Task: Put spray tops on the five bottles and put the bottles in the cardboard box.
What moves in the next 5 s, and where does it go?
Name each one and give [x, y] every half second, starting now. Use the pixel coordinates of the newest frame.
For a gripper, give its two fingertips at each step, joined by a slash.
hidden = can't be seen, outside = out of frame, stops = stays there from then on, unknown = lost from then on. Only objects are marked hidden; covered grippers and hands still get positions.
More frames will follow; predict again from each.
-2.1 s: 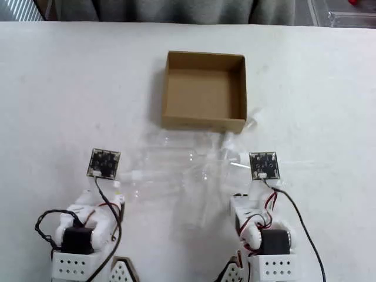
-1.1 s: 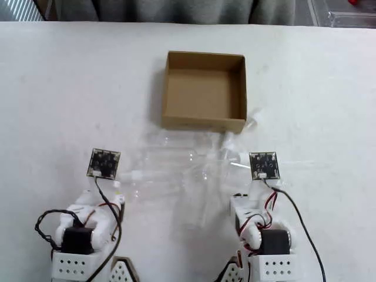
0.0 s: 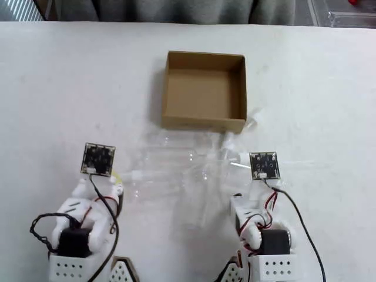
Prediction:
clear plastic bottle: [155, 189] [155, 189] [155, 189] [155, 189] [155, 189] [153, 188] [149, 187] [145, 185] [143, 184] stops
white spray top: [139, 175] [139, 175] [139, 175] [139, 175] [139, 175] [139, 173] [139, 170] [139, 166] [135, 163] stops
left gripper: [106, 170]/[112, 172] [112, 170]/[119, 171] [119, 169]/[125, 171] [131, 170]/[137, 173] [166, 181]/[172, 185] [168, 184]/[174, 188] [148, 183]/[155, 186] [129, 181]/[135, 183] [112, 178]/[126, 180] [109, 178]/[146, 181] [111, 181]/[156, 175]

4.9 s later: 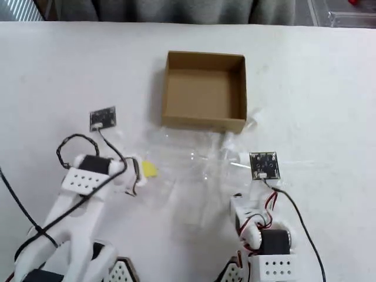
clear plastic bottle: [143, 184] [139, 190] [133, 196] [115, 202] [105, 197] [112, 192] stops
left gripper: [110, 180]/[156, 174] [113, 185]/[156, 179] [114, 189]/[153, 185] [104, 186]/[140, 187] [95, 175]/[129, 177] [97, 179]/[135, 183] stops

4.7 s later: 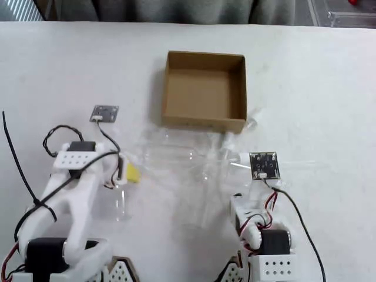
clear plastic bottle: [112, 192] [110, 191] [108, 190] [104, 186] [90, 172] [45, 153] [32, 152] [35, 160] [26, 165] stops
left gripper: [98, 179]/[137, 182] [97, 178]/[135, 180] [96, 176]/[132, 179] [92, 173]/[126, 174] [75, 157]/[108, 157] [31, 143]/[67, 136] [16, 144]/[51, 137] [19, 152]/[53, 146] [10, 160]/[44, 153] stops
right gripper: [239, 193]/[245, 195] [239, 193]/[245, 195] [239, 193]/[245, 195] [240, 191]/[247, 193] [244, 182]/[254, 182] [248, 142]/[263, 137] [178, 152]/[192, 140] [140, 155]/[152, 140] [124, 162]/[136, 148] [124, 165]/[134, 152] [125, 159]/[132, 150]

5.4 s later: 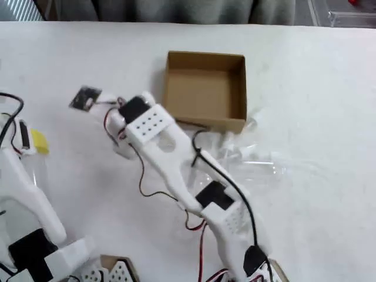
clear plastic bottle: [28, 162] [76, 151] [108, 148] [122, 142] [121, 140] [118, 142] [117, 142] [118, 141] stops
white spray top: hidden hidden hidden hidden [265, 48] [197, 45] [112, 32] [95, 31] [111, 32] [114, 27] [115, 31]
left gripper: [12, 157]/[48, 152] [64, 138]/[102, 138] [97, 131]/[134, 134] [108, 128]/[144, 134] [108, 122]/[143, 127] [106, 121]/[141, 126] stops
right gripper: [122, 147]/[129, 137] [181, 121]/[192, 114] [230, 111]/[244, 106] [254, 87]/[272, 86] [250, 39]/[278, 42] [168, 42]/[215, 35] [87, 32]/[129, 16] [73, 32]/[107, 17] [92, 33]/[122, 20] [96, 27]/[124, 16] [98, 31]/[126, 22]

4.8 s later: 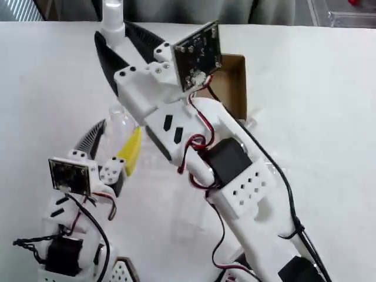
white spray top: [114, 31] [117, 33] [117, 38] [114, 53] [115, 78] [116, 102] [116, 102] [116, 102] [117, 103] [117, 103] [115, 100]
right gripper: [97, 31]/[125, 21] [99, 32]/[128, 23] [99, 36]/[127, 28] [99, 46]/[127, 36] [105, 54]/[137, 39] [111, 61]/[147, 43] [126, 42]/[135, 39] [124, 72]/[131, 70] [116, 69]/[123, 68] [133, 67]/[139, 66] [163, 72]/[168, 71]

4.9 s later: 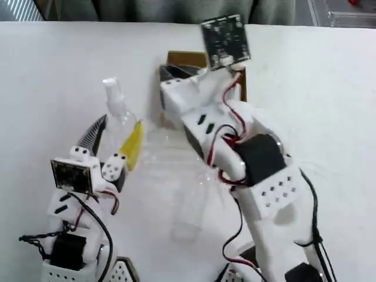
clear plastic bottle: [122, 136] [120, 131] [128, 122] [154, 108] [160, 104] [162, 105] [160, 107] [158, 105] [162, 106] [167, 107] [168, 101]
white spray top: [116, 101] [110, 97] [117, 86] [141, 65] [148, 62] [150, 64] [148, 69] [145, 69] [149, 71] [150, 79] [149, 75]
left gripper: [107, 114]/[141, 120] [102, 109]/[138, 114] [109, 99]/[146, 105] [133, 82]/[169, 90] [140, 78]/[177, 86] [143, 78]/[179, 87] [142, 82]/[176, 91] [139, 82]/[173, 90] [142, 83]/[176, 92] [144, 88]/[179, 96] [143, 83]/[180, 91]
right gripper: [160, 66]/[165, 65] [175, 96]/[181, 96] [174, 125]/[179, 123] [147, 150]/[153, 145] [144, 154]/[149, 149] [146, 153]/[151, 148] [150, 153]/[155, 147] [157, 146]/[162, 139] [163, 140]/[167, 133] [162, 143]/[167, 136] [167, 143]/[171, 139]

